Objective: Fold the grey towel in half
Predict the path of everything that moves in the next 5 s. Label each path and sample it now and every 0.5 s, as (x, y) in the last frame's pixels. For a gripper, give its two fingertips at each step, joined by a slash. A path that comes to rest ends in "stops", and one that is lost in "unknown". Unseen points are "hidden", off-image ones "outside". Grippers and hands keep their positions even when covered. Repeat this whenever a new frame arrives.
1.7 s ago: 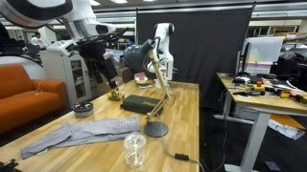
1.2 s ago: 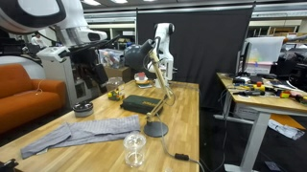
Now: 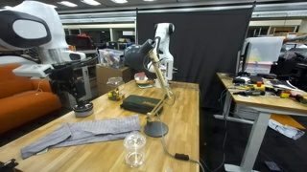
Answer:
gripper: (81, 106)/(66, 104) (76, 110)/(60, 108) (71, 113)/(56, 110) (58, 124)/(51, 118) (58, 127)/(53, 119) (58, 126)/(54, 119) (63, 127)/(59, 120) (64, 134)/(59, 127) (69, 135)/(64, 129) (73, 136)/(68, 130) (72, 139)/(67, 133)

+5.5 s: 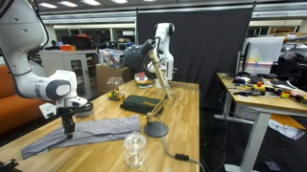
gripper: (71, 138)/(68, 134) (69, 135)/(69, 135) (69, 131)/(68, 131) (65, 128)/(64, 128) (64, 131)/(63, 130) (67, 131)/(60, 127) (67, 132)/(59, 127) (67, 134)/(60, 130) (67, 134)/(64, 132) stops

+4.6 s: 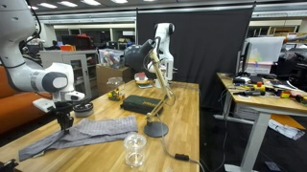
grey towel: (82, 135) (82, 135) (83, 134) (85, 133) (89, 132) (94, 130) (94, 130) (96, 129) (102, 128) (106, 127) (107, 127)
gripper: (67, 133)/(64, 131) (66, 132)/(66, 131) (66, 131)/(65, 131) (68, 121)/(67, 121) (85, 111)/(84, 111) (95, 107)/(94, 107) (95, 107)/(94, 107) (96, 106)/(95, 106) (112, 101)/(111, 101) (121, 101)/(120, 101) (121, 101)/(120, 101)

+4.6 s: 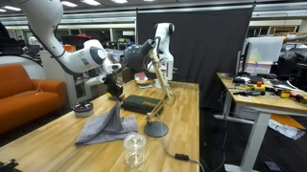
gripper: (121, 101)/(120, 101) (121, 101)/(120, 101) (125, 99)/(125, 99) (123, 105)/(122, 105) (124, 110)/(123, 110) (125, 111)/(122, 112) (125, 111)/(122, 112) (125, 111)/(122, 112) (126, 110)/(120, 111) (119, 116)/(112, 118) (114, 119)/(108, 120)

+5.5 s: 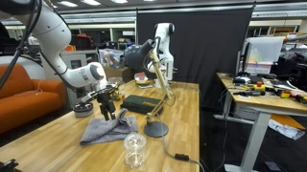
gripper: (114, 119)/(108, 120) (118, 119)/(112, 119) (124, 125)/(118, 122) (124, 125)/(118, 122) (124, 126)/(118, 122) (128, 125)/(120, 122) (131, 126)/(119, 124) (131, 126)/(119, 124) (131, 126)/(118, 125) (136, 125)/(122, 127) (135, 127)/(120, 129)

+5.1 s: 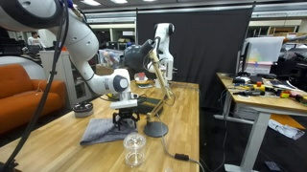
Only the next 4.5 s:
gripper: (135, 128)/(120, 130) (134, 127)/(121, 129) (130, 129)/(124, 130) (130, 129)/(124, 130) (127, 129)/(125, 129) (126, 128)/(126, 128) (130, 125)/(129, 125) (133, 121)/(133, 121) (141, 119)/(140, 119) (136, 118)/(135, 118)

